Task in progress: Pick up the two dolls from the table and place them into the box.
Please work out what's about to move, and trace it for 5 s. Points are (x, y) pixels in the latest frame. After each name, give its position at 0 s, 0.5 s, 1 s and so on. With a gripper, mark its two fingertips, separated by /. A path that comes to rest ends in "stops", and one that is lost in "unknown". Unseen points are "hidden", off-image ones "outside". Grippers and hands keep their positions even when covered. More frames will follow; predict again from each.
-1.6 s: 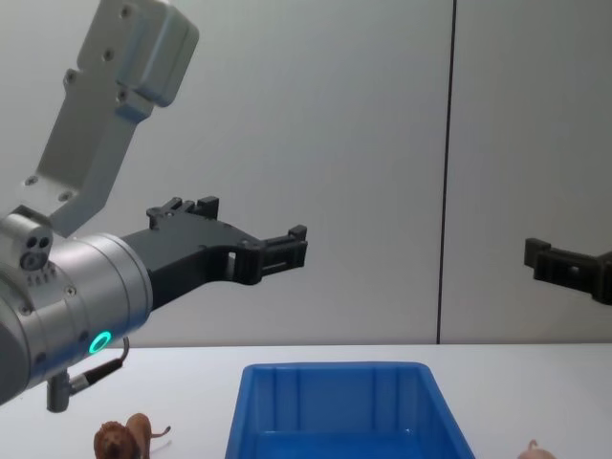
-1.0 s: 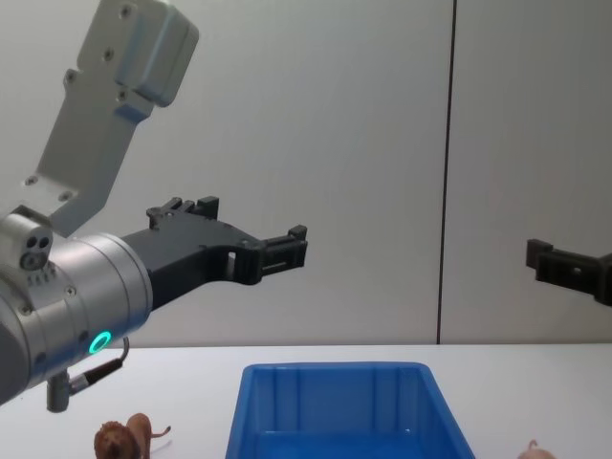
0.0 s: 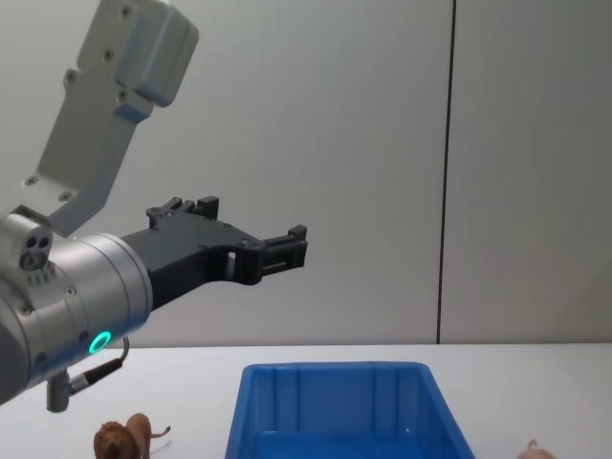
blue round toy: hidden hidden hidden hidden hidden (592, 414) (515, 349) (417, 378) (384, 446) hidden hidden
robot's right gripper: outside outside outside outside outside (590, 423)/outside (497, 351)/(513, 344) (397, 377)/(418, 365) (369, 397)/(418, 368) (432, 393)/(492, 364) (516, 445)/(579, 418)

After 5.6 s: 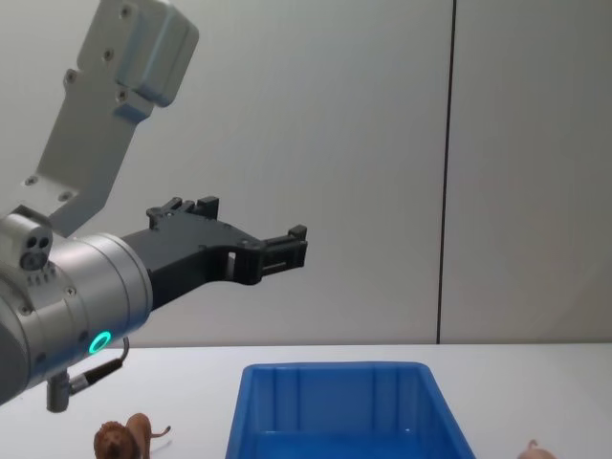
pink toy pig: (537, 454) (534, 437) (530, 421) (512, 410) (435, 425) (359, 440) (298, 451) stops
robot's left gripper: (215, 208)/(296, 237) (215, 208)/(296, 237) (215, 208)/(296, 237) (215, 208)/(296, 237) (215, 208)/(296, 237) (215, 208)/(296, 237) (215, 208)/(296, 237) (214, 209)/(295, 239) (163, 238)/(247, 265) (89, 312)/(180, 335) (67, 382)/(155, 405)
robot's right gripper: outside outside outside (519, 425)/(543, 411) (449, 345)/(472, 331) (375, 361)/(417, 333) (409, 368)/(468, 332) (490, 390)/(550, 359) (518, 397)/(577, 368) (526, 399)/(586, 370) (528, 400)/(588, 371)

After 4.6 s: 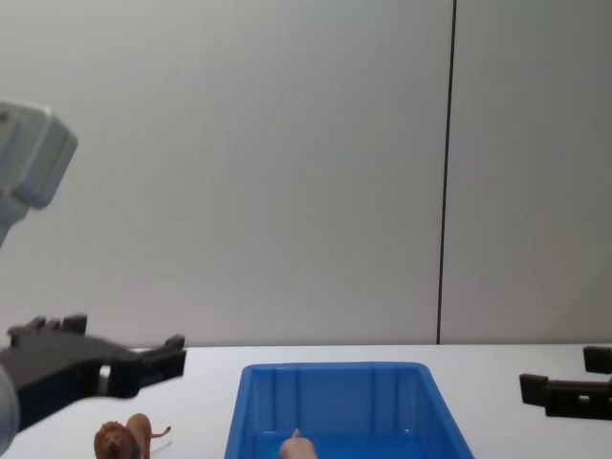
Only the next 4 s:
pink toy pig: (298, 451) (298, 451) (298, 451) (298, 451) (298, 451) (298, 451) (298, 451) (283, 454) (279, 454)
brown toy lion: (125, 443) (125, 443) (125, 443) (125, 443) (173, 402) (232, 350) (291, 299) (371, 398) (342, 446)
robot's left gripper: (81, 329)/(172, 352) (69, 390)/(156, 414) (81, 415)/(161, 443) (101, 439)/(149, 457) (112, 407)/(144, 421) (175, 304)/(207, 317) (270, 278)/(302, 292) (324, 305)/(368, 326) (317, 311)/(391, 348)

